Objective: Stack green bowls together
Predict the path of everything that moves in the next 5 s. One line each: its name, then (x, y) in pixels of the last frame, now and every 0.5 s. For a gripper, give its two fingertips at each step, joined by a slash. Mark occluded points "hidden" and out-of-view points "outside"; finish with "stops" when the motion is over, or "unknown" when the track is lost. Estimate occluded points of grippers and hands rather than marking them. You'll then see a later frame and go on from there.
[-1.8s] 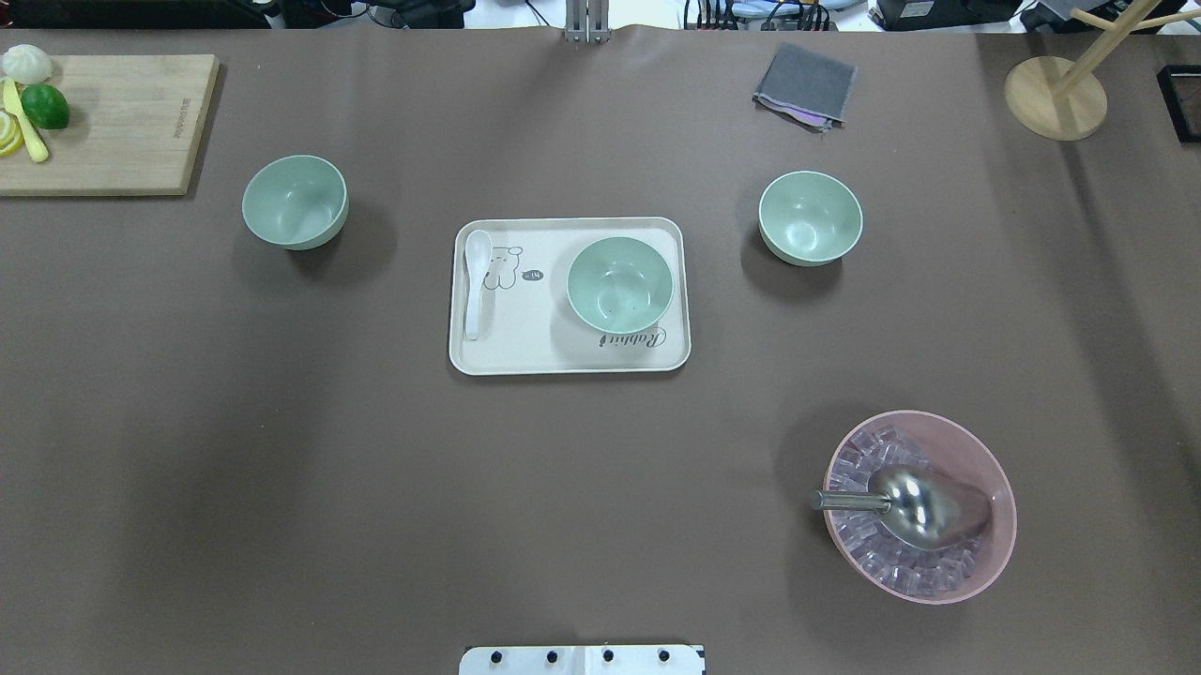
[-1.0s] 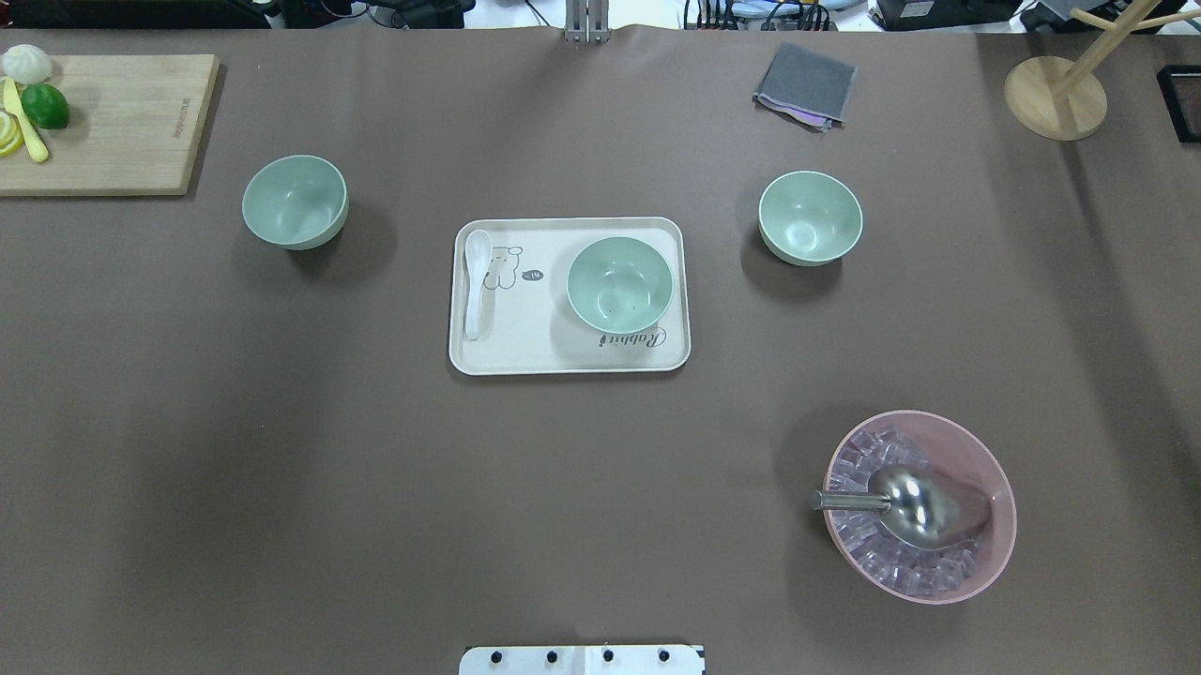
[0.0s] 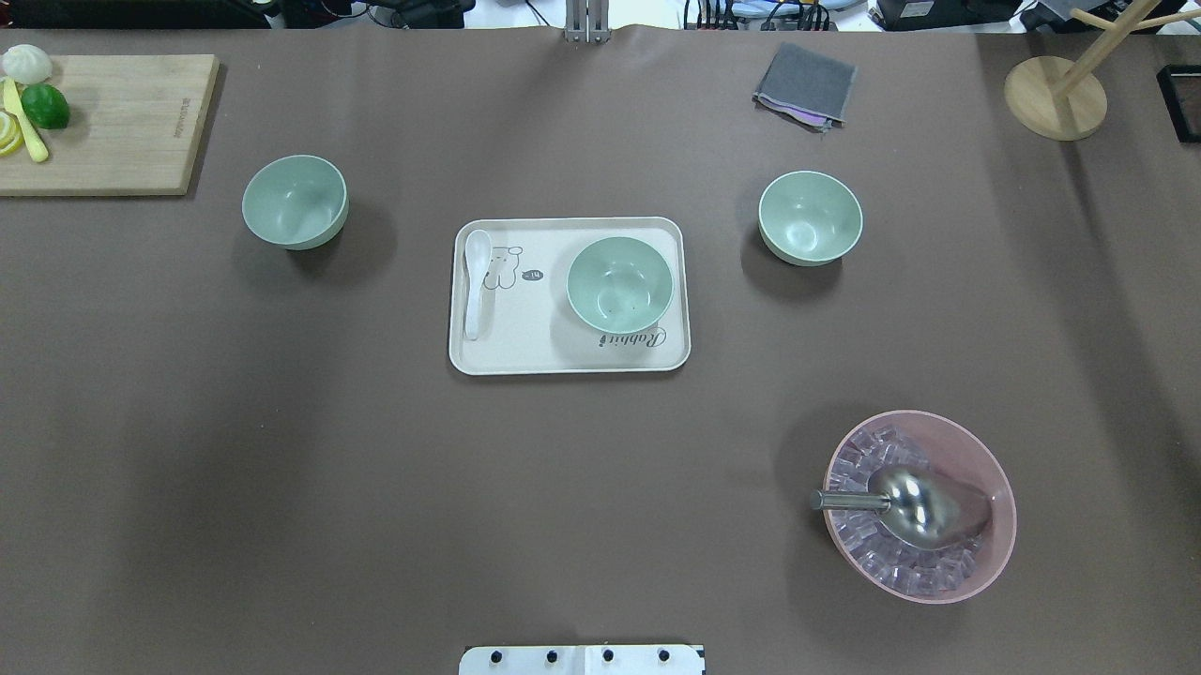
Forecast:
green bowl: (295, 202) (295, 202) (295, 202) (295, 202) (295, 202) (295, 202) (295, 202) (301, 201) (308, 171) (346, 109) (412, 92)
robot's left gripper: outside outside outside outside outside/(33, 156) (168, 193)/(238, 183) (214, 207)/(279, 199) (249, 220)/(281, 217) (236, 174)/(239, 173) (268, 106)/(272, 105) (361, 125)/(364, 123)
robot's right gripper: outside outside outside outside outside outside (1155, 181)/outside (1096, 172)/(1174, 170) (1033, 169)/(1111, 171) (940, 186)/(1012, 186) (864, 211)/(927, 210)

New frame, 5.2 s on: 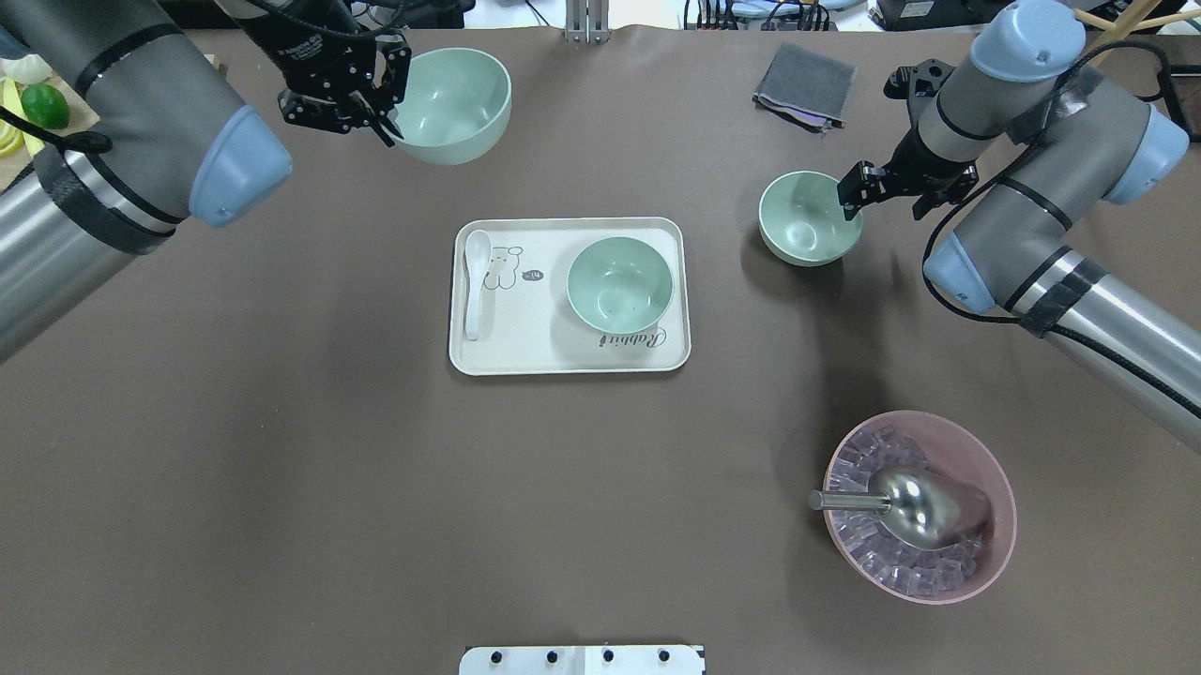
green bowl: (448, 105) (472, 126) (500, 159) (549, 190) (591, 219) (604, 238) (617, 257) (626, 273) stops
green bowl: (811, 217) (811, 217) (812, 215) (822, 182) (831, 155) (828, 151) (826, 147) (822, 143) (812, 135) (763, 140) (666, 178)
robot's left gripper: (393, 139)/(396, 137) (414, 157)/(418, 155) (444, 189)/(447, 187) (506, 223)/(509, 221) (543, 248)/(546, 247) (567, 288)/(570, 286) (574, 295)/(577, 293) (575, 290)/(578, 289) (553, 280)/(595, 262) (455, 235)/(526, 209) (295, 189)/(373, 168)
robot's right gripper: (850, 215)/(913, 214) (830, 231)/(890, 230) (842, 233)/(858, 233) (863, 190)/(866, 191) (871, 166)/(874, 166) (866, 159)/(869, 160) (865, 159)/(868, 159) (864, 159)/(867, 160) (860, 156)/(863, 156) (810, 152)/(813, 153) (701, 199)/(704, 200)

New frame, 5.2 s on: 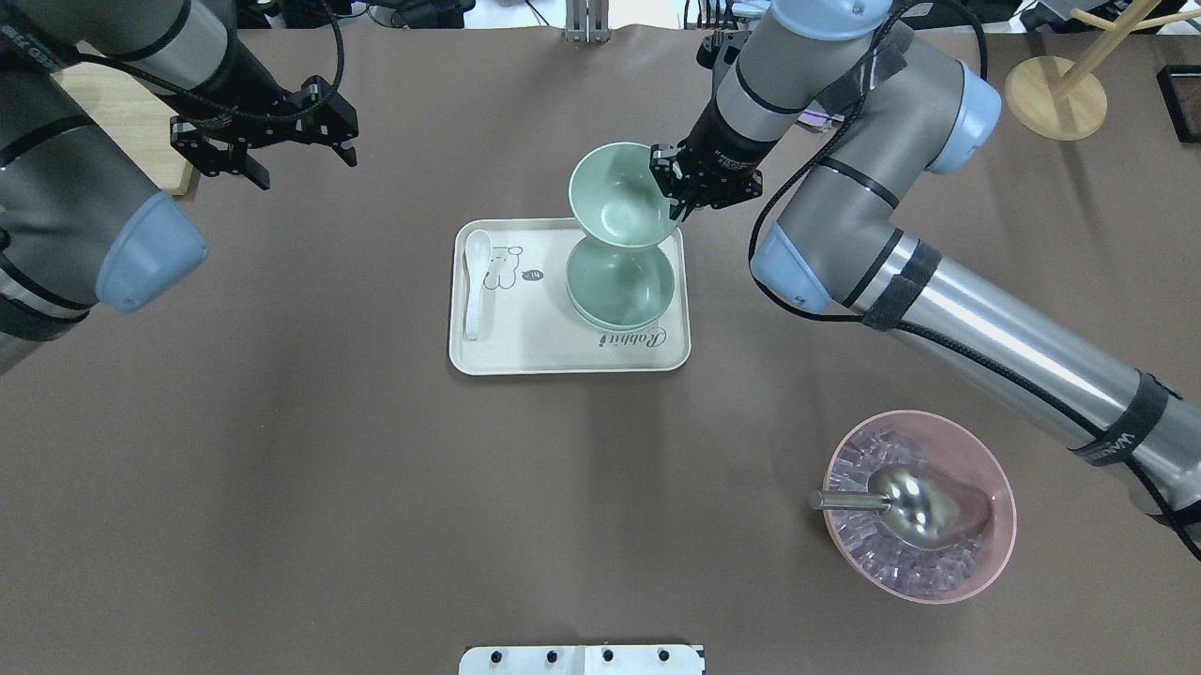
green bowl: (629, 195) (606, 236) (615, 240) (627, 244) (626, 254) (625, 263) stops
robot's left gripper: (272, 180)/(351, 160) (254, 173)/(334, 153) (253, 174)/(332, 154) (255, 174)/(335, 154) (257, 173)/(336, 153) (255, 173)/(334, 152) (234, 160)/(314, 139) (15, 110)/(108, 103) outside outside outside
robot's right gripper: (676, 215)/(679, 215) (653, 252)/(656, 252) (662, 257)/(665, 257) (678, 258)/(681, 259) (676, 268)/(679, 269) (671, 273)/(676, 273) (693, 210)/(750, 224) (977, 170)/(1072, 168) outside outside outside

